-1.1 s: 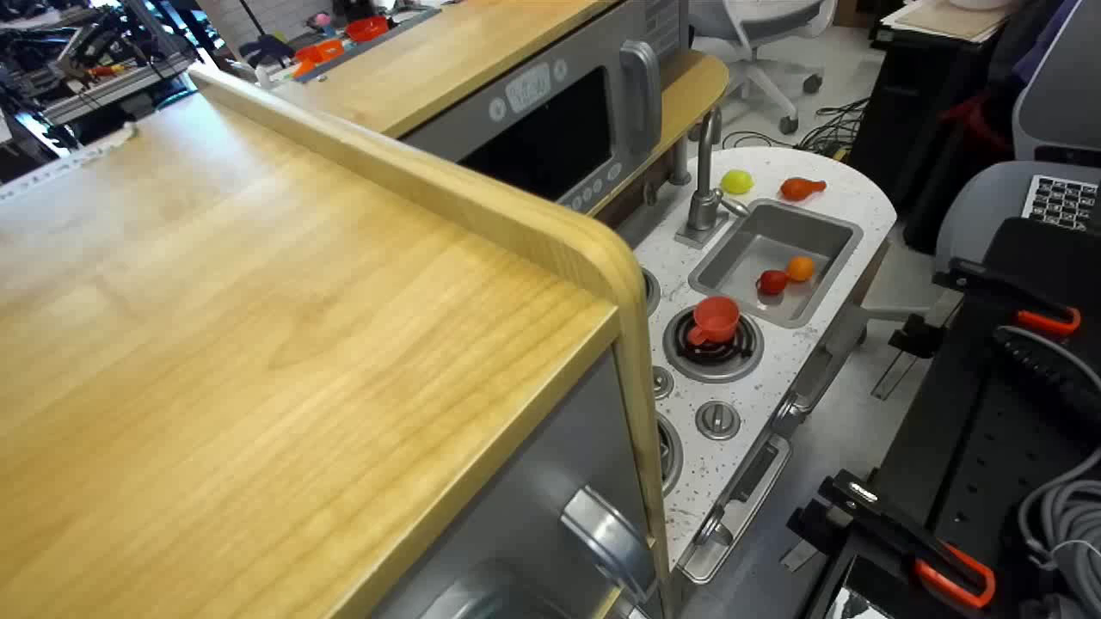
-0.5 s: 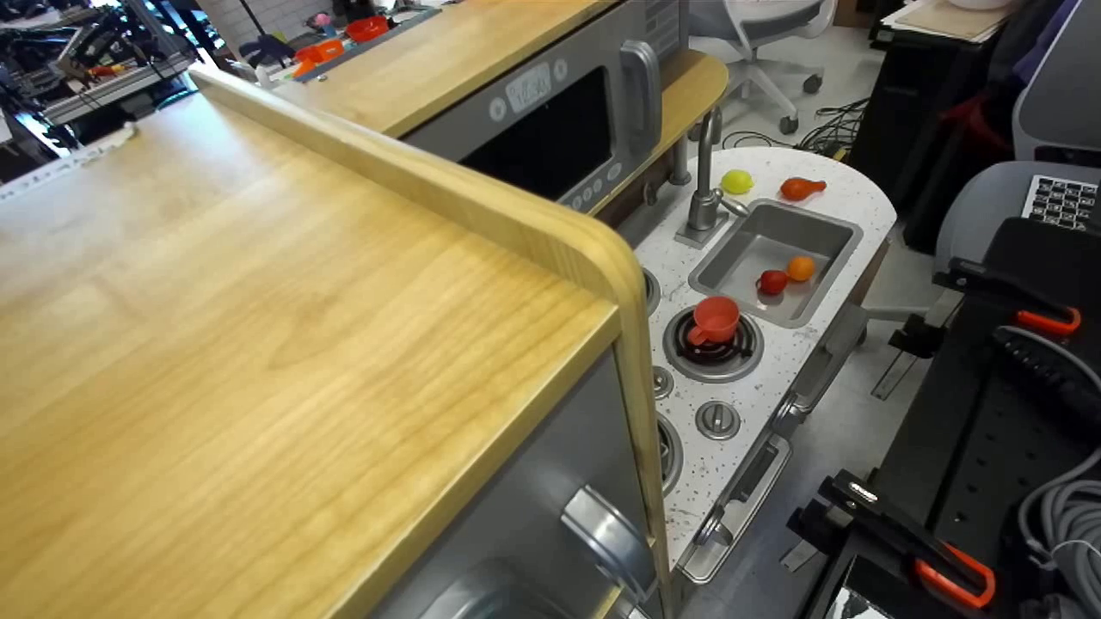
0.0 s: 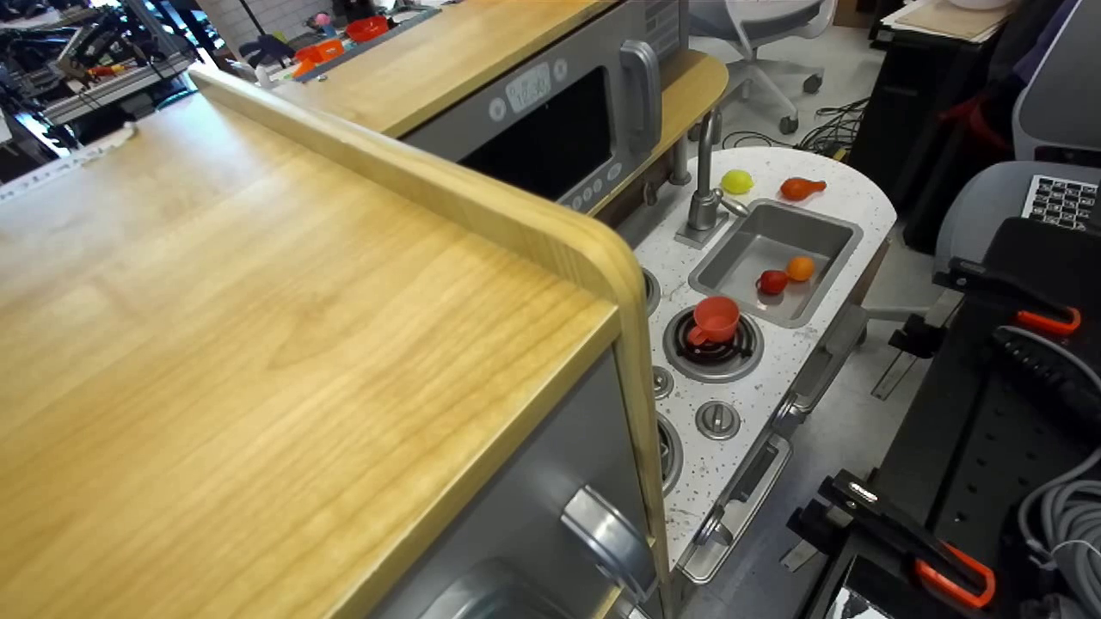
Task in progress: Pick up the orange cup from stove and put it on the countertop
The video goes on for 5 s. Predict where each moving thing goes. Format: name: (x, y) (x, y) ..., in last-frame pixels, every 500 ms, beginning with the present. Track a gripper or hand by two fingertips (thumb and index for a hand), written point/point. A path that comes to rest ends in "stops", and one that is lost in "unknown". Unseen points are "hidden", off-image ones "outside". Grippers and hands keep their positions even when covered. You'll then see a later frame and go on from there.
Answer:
human hand: outside outside outside outside (235, 54)/(220, 53) (256, 68)/(244, 76) outside outside outside outside outside
gripper: outside outside outside (1061, 81)/(1015, 120) (984, 156)/(929, 197) (885, 199)/(831, 237) (825, 223)/(772, 257) (790, 252)/(739, 286) (777, 275)/(731, 312) (760, 288)/(737, 310) (749, 295)/(747, 297)

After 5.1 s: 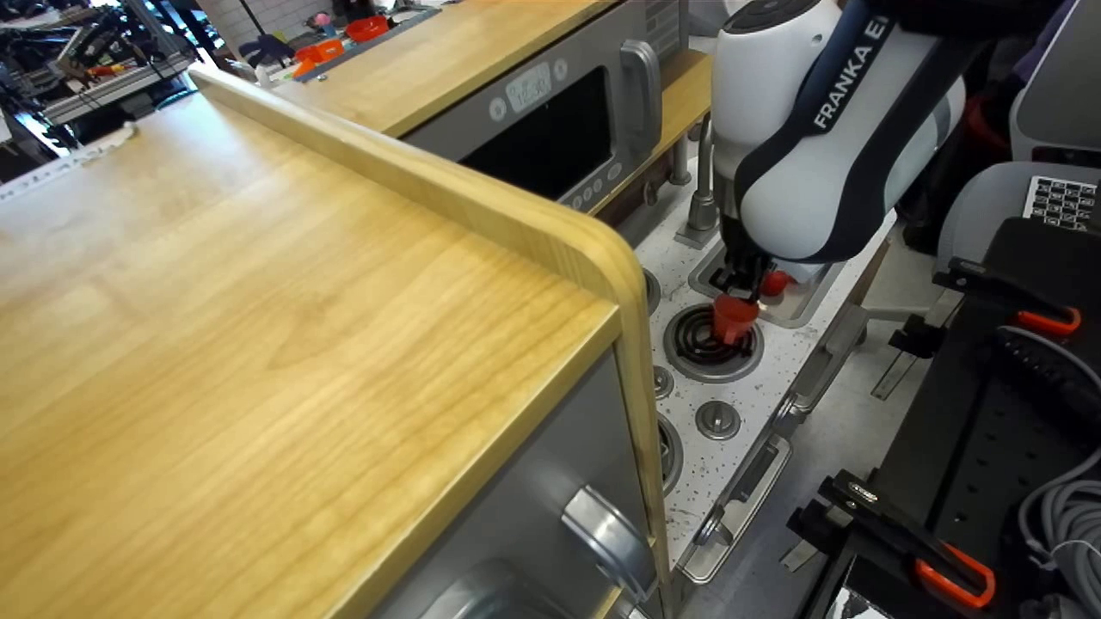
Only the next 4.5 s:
orange cup: (735, 318) (747, 297) (772, 248) (813, 187) (856, 163) (876, 174) (858, 187) stops
gripper: (751, 294)/(749, 297) (765, 277)/(763, 279) (793, 229)/(790, 230) (842, 170)/(839, 171) (893, 154)/(889, 154) (910, 170)/(907, 170) (888, 182)/(885, 182) (887, 190)/(868, 188) (864, 153)/(810, 147) (899, 99)/(823, 96)

